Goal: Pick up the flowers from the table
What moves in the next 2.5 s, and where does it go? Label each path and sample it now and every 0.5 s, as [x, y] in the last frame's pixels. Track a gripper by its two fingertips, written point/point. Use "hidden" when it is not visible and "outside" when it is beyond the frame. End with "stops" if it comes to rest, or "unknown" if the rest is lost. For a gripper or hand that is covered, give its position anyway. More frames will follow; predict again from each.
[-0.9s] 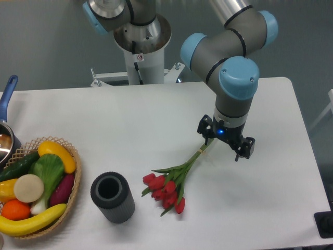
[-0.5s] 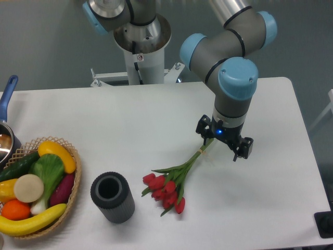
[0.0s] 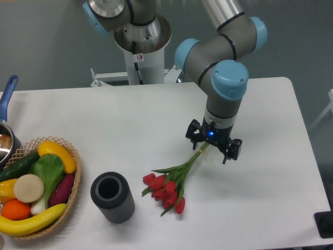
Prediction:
bunch of red tulips: [176, 178] [176, 178] [176, 178] [176, 178] [177, 178] [185, 180]
gripper: [223, 161]/[196, 149] [211, 164]/[186, 151] [207, 164]/[183, 150] [202, 167]/[181, 154] [191, 161]/[191, 161] [194, 161]/[194, 161]

